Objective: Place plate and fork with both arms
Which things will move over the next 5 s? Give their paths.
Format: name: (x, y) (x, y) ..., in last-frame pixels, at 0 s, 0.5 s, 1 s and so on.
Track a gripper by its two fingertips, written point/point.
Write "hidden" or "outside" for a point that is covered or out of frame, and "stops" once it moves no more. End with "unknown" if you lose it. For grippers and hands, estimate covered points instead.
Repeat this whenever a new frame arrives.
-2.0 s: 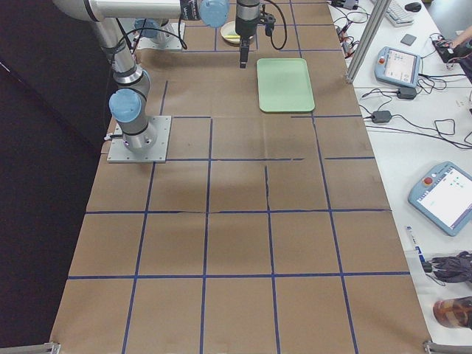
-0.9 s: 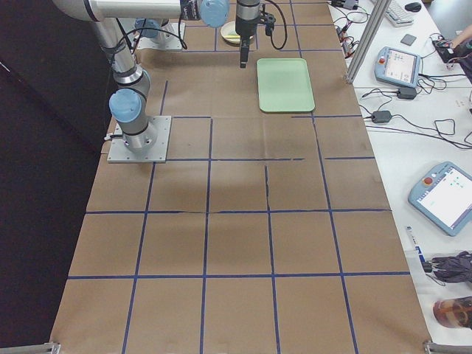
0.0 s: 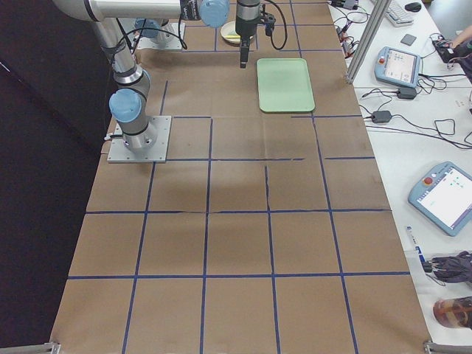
white round plate: (238, 32) (238, 32) (238, 32) (238, 32) (238, 32) (238, 32) (238, 32) (239, 33) (243, 34) (248, 35) (256, 41)
yellow plastic fork: (240, 37) (240, 37) (240, 37) (240, 37) (240, 37) (240, 37) (240, 37) (240, 37) (245, 38) (249, 40) (257, 46)
pale green spoon: (240, 34) (240, 34) (240, 34) (240, 34) (240, 34) (240, 34) (240, 34) (241, 34) (245, 35) (250, 36) (258, 42)
robot's left gripper: outside/(246, 2) outside/(240, 5) outside/(237, 7) (240, 6)/(238, 13) (238, 13)/(237, 18) (240, 17)/(239, 21) (240, 20)/(239, 23) (238, 23)/(238, 24) (238, 24)/(238, 24) (242, 22)/(242, 22) (254, 31)/(255, 31)

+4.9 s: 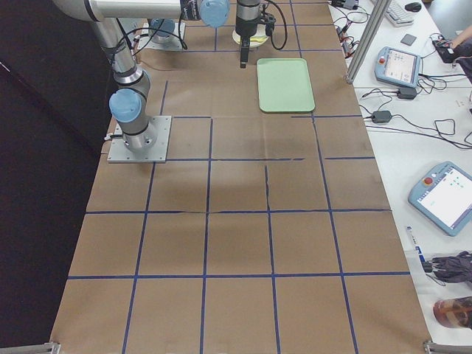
white round plate: (251, 35) (268, 53) (277, 65) (281, 71) (283, 73) (285, 76) stops
yellow plastic fork: (252, 41) (270, 59) (279, 71) (283, 77) (285, 79) (287, 82) stops
pale green spoon: (253, 37) (270, 55) (279, 67) (283, 73) (285, 76) (287, 78) stops
robot's left gripper: (251, 27)/(251, 27) (265, 45)/(265, 45) (273, 59)/(273, 59) (277, 63)/(277, 63) (278, 66)/(278, 66) (276, 59)/(280, 63) (270, 30)/(276, 37) outside/(256, 5) outside outside/(240, 2) outside/(240, 2)
robot's right gripper: (244, 53)/(242, 68) (244, 53)/(242, 68) (244, 54)/(242, 68) (244, 53)/(242, 68) (244, 53)/(242, 68) (244, 53)/(242, 68) (244, 53)/(242, 68) (244, 53)/(243, 67) (245, 52)/(245, 66) (257, 49)/(256, 63) (274, 42)/(276, 55)

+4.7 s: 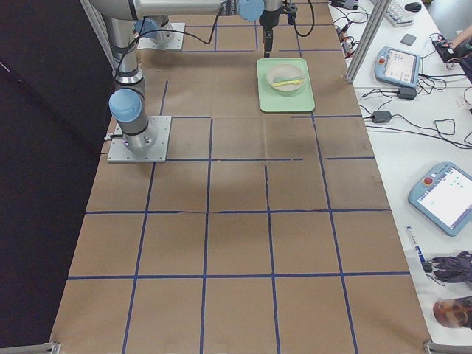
robot's right gripper: (265, 45)/(265, 58) (278, 44)/(279, 57) (286, 57)/(287, 69) (290, 69)/(291, 79) (288, 78)/(289, 85) (287, 80)/(287, 86) (286, 81)/(286, 88) (286, 82)/(286, 88) (287, 85)/(287, 86) (288, 81)/(288, 82) (286, 74)/(286, 76)

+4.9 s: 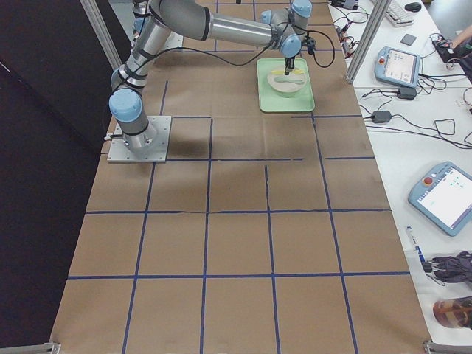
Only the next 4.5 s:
yellow plastic fork: (288, 72) (290, 84) (292, 96) (292, 101) stops
robot's right gripper: (286, 74)/(286, 75) (288, 85)/(288, 86) (290, 99)/(290, 100) (289, 101)/(290, 102) (289, 99)/(290, 105) (292, 88)/(293, 100) (284, 70)/(287, 84) (267, 62)/(270, 76) (250, 58)/(251, 73) (245, 53)/(246, 67)

